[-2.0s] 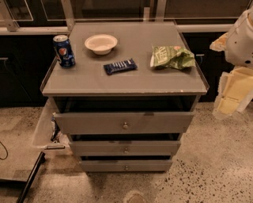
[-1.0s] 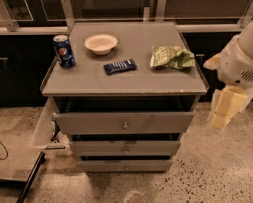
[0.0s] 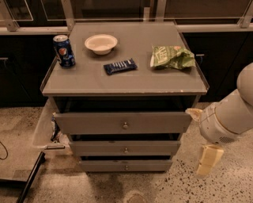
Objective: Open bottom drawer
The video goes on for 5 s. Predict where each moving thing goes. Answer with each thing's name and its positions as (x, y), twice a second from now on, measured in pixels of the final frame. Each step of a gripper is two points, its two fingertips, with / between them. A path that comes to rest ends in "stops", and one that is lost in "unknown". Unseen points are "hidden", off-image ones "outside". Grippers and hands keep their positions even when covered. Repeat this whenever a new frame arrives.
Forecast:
robot gripper with yellow fingers: (186, 111)/(200, 176) (184, 114)/(198, 177) (178, 122)/(191, 178) (177, 128)/(189, 182) (176, 133)/(187, 185) (174, 140)/(185, 190) (173, 150)/(182, 199) (169, 156)/(178, 200) (168, 156)/(176, 199) (164, 154)/(170, 197) (160, 153)/(167, 193)

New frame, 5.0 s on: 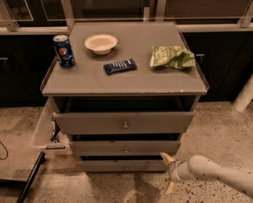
robot gripper with yellow fingers: (160, 153)/(167, 193) (161, 153)/(167, 193) (159, 154)/(163, 193) (154, 157)/(159, 195) (151, 156)/(155, 191) (151, 156)/(153, 191) (150, 156)/(152, 189) (151, 156)/(151, 185) (151, 156)/(151, 184) (149, 157)/(148, 177) (148, 158)/(148, 174)

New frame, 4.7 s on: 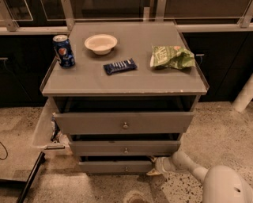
gray drawer with metal knob: (126, 165) (126, 166) (126, 167) (126, 169) (126, 171) (126, 173) stops
robot gripper with yellow fingers: (148, 157)/(147, 174) (148, 159)/(148, 174) (149, 162)/(149, 174) (150, 165)/(150, 175) (152, 169)/(152, 179) (154, 173)/(154, 183) (155, 174)/(155, 184) (155, 173)/(155, 184) (154, 173)/(154, 190) (153, 172)/(154, 200) (153, 175)/(154, 199)

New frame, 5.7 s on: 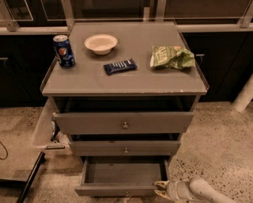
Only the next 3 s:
robot gripper with yellow fingers: (154, 184)/(155, 191) (154, 184)/(155, 193) (154, 184)/(155, 196) (155, 181)/(160, 201) (157, 171)/(163, 201) (156, 166)/(163, 201) (159, 163)/(166, 201)

